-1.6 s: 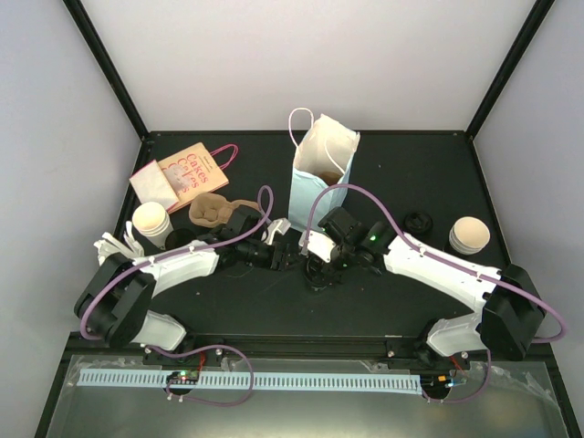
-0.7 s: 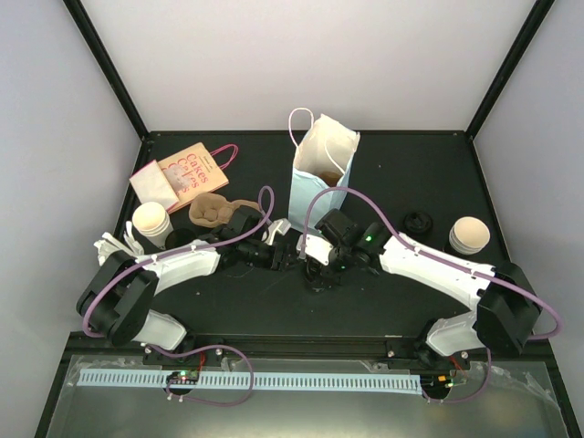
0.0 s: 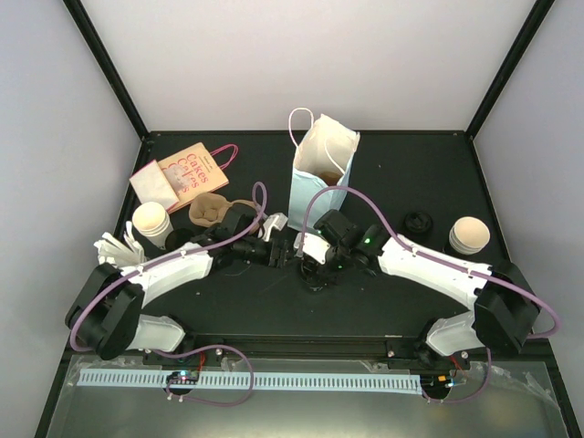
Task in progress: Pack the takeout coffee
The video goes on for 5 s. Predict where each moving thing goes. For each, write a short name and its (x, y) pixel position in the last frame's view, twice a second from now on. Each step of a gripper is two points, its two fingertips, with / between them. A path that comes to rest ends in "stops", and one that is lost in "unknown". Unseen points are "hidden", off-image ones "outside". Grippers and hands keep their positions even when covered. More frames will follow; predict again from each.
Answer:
left gripper: (302, 253)/(300, 261) (301, 253)/(299, 261) (301, 255)/(299, 263) (298, 258)/(296, 265) (299, 258)/(296, 266) (299, 258)/(297, 266) (296, 260)/(294, 266) (295, 269)/(293, 274) (294, 268)/(292, 273) stops

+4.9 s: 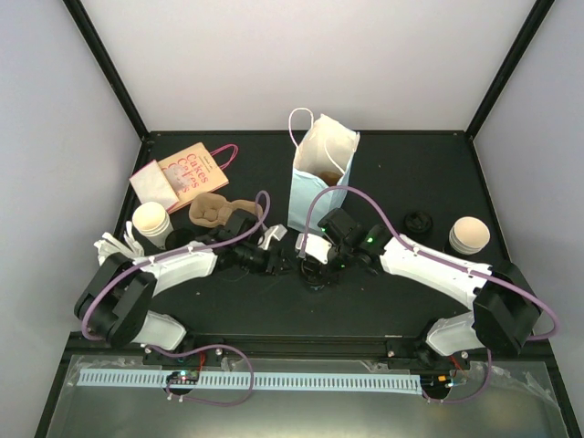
black lidded coffee cup: (314, 271) (313, 271) (312, 271) (312, 271) (311, 271) (311, 271) (311, 271) (312, 274) (309, 277) (303, 278) (304, 276)
left gripper: (293, 265)/(291, 271) (293, 256)/(292, 262) (294, 251)/(292, 256) (296, 251)/(294, 256) (299, 250)/(297, 256) (299, 249)/(297, 255) (293, 242)/(292, 248) (285, 235)/(284, 240) (281, 233)/(280, 238) (278, 233)/(278, 237) (276, 230)/(275, 235)

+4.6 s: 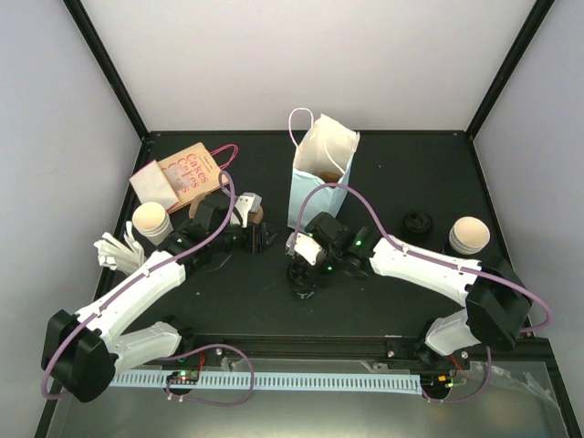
black lidded coffee cup: (303, 278) (304, 275) (306, 270) (306, 268) (307, 266) (309, 265) (312, 260) (317, 258) (328, 231) (349, 193) (368, 176)
left gripper: (278, 233)/(277, 237) (275, 229)/(274, 234) (275, 232)/(274, 236) (277, 234)/(276, 238) (279, 235)/(278, 240) (281, 237)/(280, 241) (281, 237)/(280, 241) (279, 230)/(278, 235) (291, 186)/(290, 191) (310, 145)/(308, 150) (304, 161)/(301, 165)
right gripper: (294, 266)/(310, 288) (295, 263)/(311, 285) (296, 259)/(313, 281) (297, 257)/(314, 279) (298, 255)/(314, 277) (300, 254)/(316, 276) (303, 250)/(319, 272) (308, 248)/(323, 270) (320, 221)/(335, 245) (342, 187)/(353, 213) (361, 173)/(367, 199)

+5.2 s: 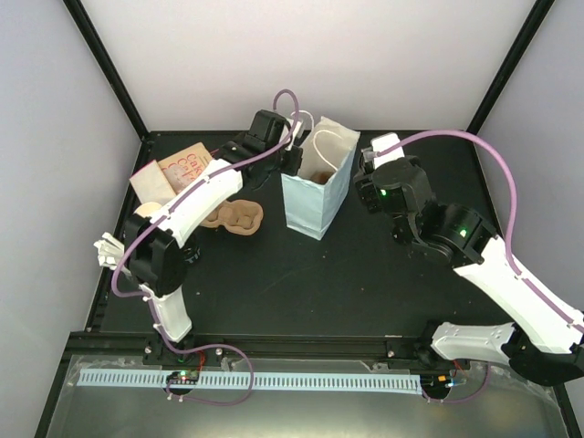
black lidded coffee cup: (371, 173) (382, 171) (341, 204) (320, 254) (325, 272) (322, 262) (324, 261) (329, 261) (330, 261) hidden hidden
light blue paper bag: (319, 178) (307, 204) (299, 218) (302, 242) (312, 262) (312, 265) (318, 272) (321, 269) stops
black lidded coffee cup: hidden (291, 224) (282, 235) (283, 246) (292, 258) (291, 259) (294, 263) (295, 263) stops
brown pulp cup carrier: (319, 190) (308, 217) (300, 228) (299, 238) hidden hidden hidden hidden hidden hidden hidden
left gripper: (298, 168)/(295, 172) (281, 196)/(278, 200) (271, 216)/(267, 219) (279, 224)/(276, 228) (301, 250)/(300, 255) (305, 250)/(304, 255) (311, 257)/(310, 262) (316, 257)/(315, 261) (315, 257)/(313, 263) (297, 224)/(294, 233) (296, 180)/(293, 188)
right gripper: (364, 170)/(369, 196) (374, 170)/(378, 196) (340, 194)/(337, 221) (322, 242)/(320, 267) (317, 262)/(331, 282) (312, 258)/(332, 271) (312, 258)/(336, 264) (316, 260)/(341, 258) (317, 261)/(342, 255) stops

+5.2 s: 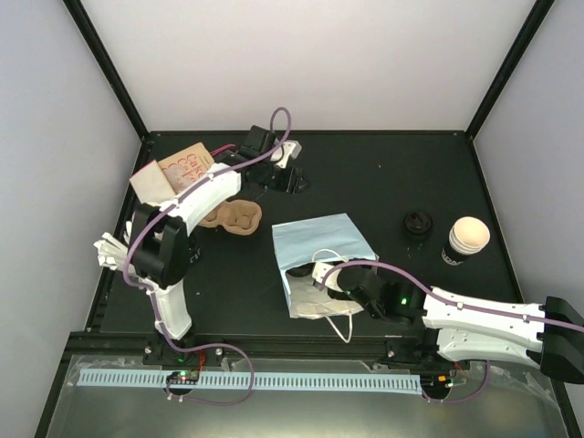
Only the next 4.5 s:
left gripper: (309, 183)/(307, 189) (318, 191)/(315, 196) (327, 201)/(324, 206) (332, 208)/(328, 213) (334, 211)/(330, 216) (334, 212)/(331, 217) (335, 213)/(331, 217) stops
right gripper: (318, 259)/(343, 254) (318, 260)/(344, 254) (318, 261)/(344, 255) (319, 262)/(345, 256) (319, 263)/(345, 257) (319, 262)/(345, 256) (319, 261)/(346, 253) (319, 257)/(346, 248) (318, 254)/(347, 244) (316, 252)/(345, 241)

